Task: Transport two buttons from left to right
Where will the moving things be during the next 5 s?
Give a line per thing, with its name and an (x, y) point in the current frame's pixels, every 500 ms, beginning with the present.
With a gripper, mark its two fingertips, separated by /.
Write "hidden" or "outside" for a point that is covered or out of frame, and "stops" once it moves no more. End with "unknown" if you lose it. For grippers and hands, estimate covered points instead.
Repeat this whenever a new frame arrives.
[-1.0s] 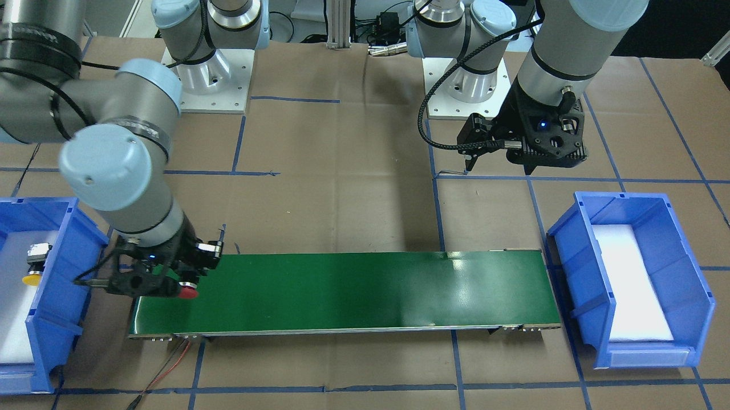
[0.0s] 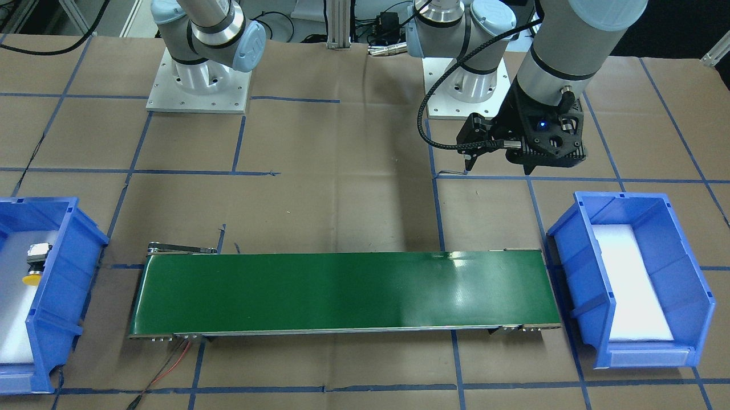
robot's right gripper: outside outside (17, 314)/outside (21, 312)/outside (23, 312)/outside (22, 312)/outside outside (24, 220)/outside (161, 157)/(99, 174) (198, 145)/(137, 139) (200, 148)/(141, 138)

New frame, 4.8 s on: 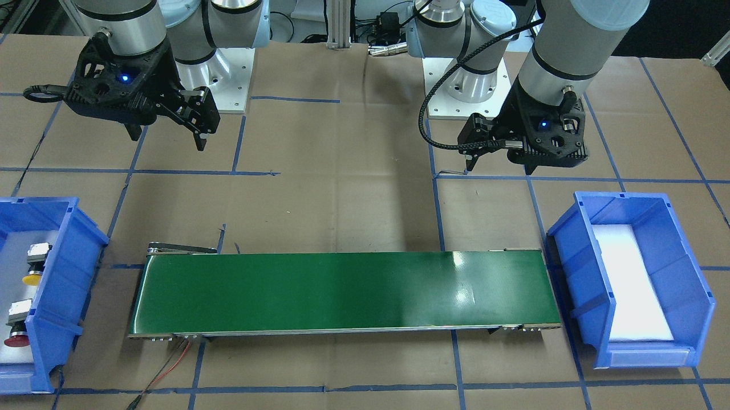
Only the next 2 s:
robot's right gripper: (199, 147)/(140, 137) (207, 152)/(148, 144) (213, 153)/(154, 148) stops

